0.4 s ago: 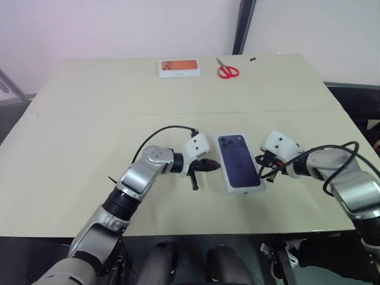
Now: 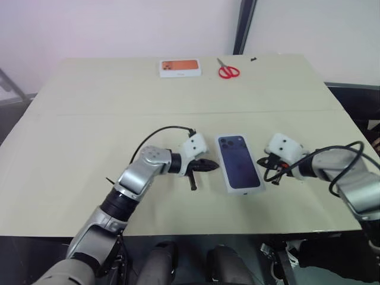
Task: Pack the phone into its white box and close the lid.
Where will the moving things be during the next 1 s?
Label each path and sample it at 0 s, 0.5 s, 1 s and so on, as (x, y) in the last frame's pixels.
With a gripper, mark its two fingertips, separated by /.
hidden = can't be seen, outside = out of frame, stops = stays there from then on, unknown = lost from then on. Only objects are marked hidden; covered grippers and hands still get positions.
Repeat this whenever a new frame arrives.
left gripper: (218, 165)/(217, 166) (229, 144)/(227, 147) (221, 151)/(220, 153)
right gripper: (257, 162)/(258, 161) (250, 176)/(251, 174) (245, 170)/(246, 169)

